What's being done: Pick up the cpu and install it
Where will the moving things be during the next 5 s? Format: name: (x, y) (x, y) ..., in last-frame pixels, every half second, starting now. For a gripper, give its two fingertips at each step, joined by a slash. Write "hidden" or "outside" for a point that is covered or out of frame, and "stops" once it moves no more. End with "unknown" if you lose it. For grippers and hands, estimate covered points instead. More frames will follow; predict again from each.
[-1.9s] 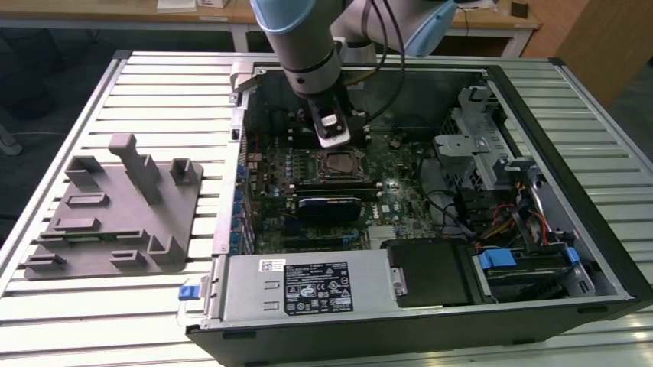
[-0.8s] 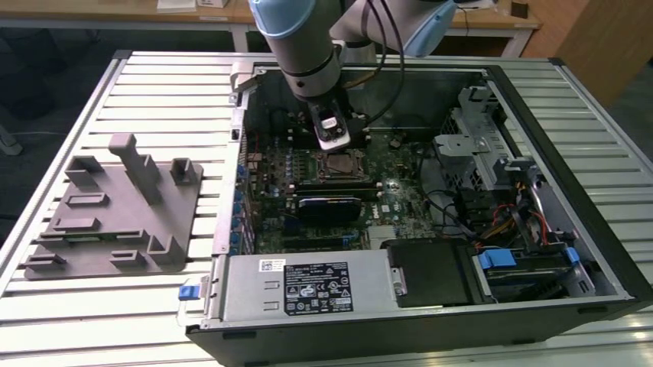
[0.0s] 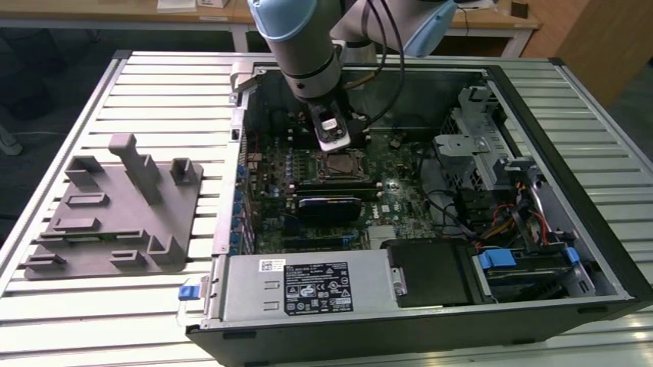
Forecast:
gripper: (342, 150)/(342, 150) (343, 150)/(342, 150) (343, 148)/(343, 148) (344, 142)/(343, 142) (345, 136)/(344, 136) (345, 137)/(345, 137) (346, 141)/(346, 141) (345, 143)/(345, 143) (342, 145)/(341, 145) stops

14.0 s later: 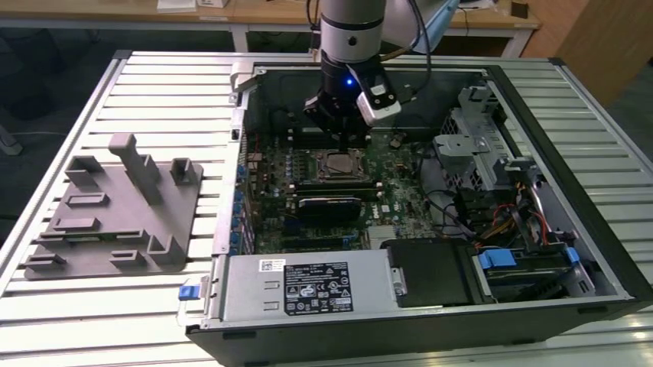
gripper: (344, 151)/(343, 151) (344, 153)/(344, 153) (345, 158)/(344, 158) (345, 162)/(345, 162) (346, 167)/(346, 167) (346, 172)/(346, 172) (346, 174)/(345, 174) (344, 176)/(344, 176) (342, 177)/(342, 177) (338, 178)/(337, 178) (336, 180)/(336, 180)

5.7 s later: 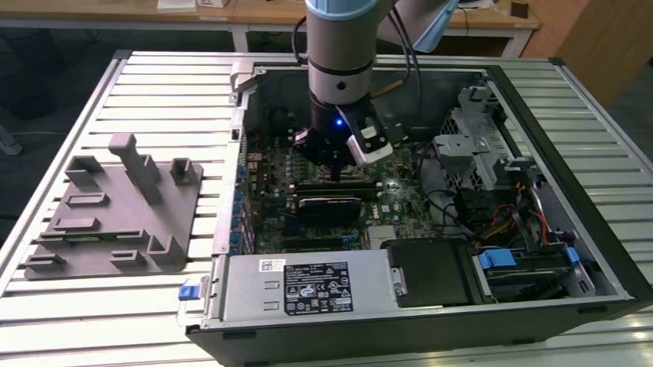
gripper: (335, 180)/(335, 180) (332, 180)/(332, 180) (329, 180)/(329, 180) (327, 180)/(326, 180) (325, 182)/(324, 182) (322, 182)/(322, 182) stops

